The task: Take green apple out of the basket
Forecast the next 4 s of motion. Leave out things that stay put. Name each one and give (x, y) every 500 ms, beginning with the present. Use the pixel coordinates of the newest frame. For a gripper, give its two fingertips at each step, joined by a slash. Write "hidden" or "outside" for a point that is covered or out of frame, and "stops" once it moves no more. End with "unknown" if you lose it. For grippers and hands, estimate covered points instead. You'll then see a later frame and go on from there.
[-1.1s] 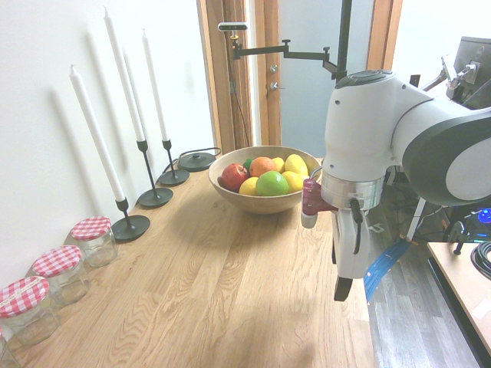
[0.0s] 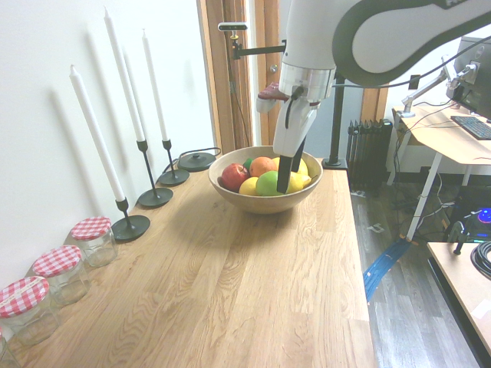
green apple: (272, 186) (272, 186) (272, 186) (273, 186) (276, 188) (276, 185) (271, 190) (261, 214) (252, 238)
robot gripper: (282, 192)/(295, 171) (286, 169)/(299, 154) (272, 173)/(285, 156) (264, 189)/(277, 171) (268, 200)/(280, 182) (269, 197)/(281, 179) (266, 203)/(277, 183) (257, 230)/(266, 206) (248, 257)/(256, 229)

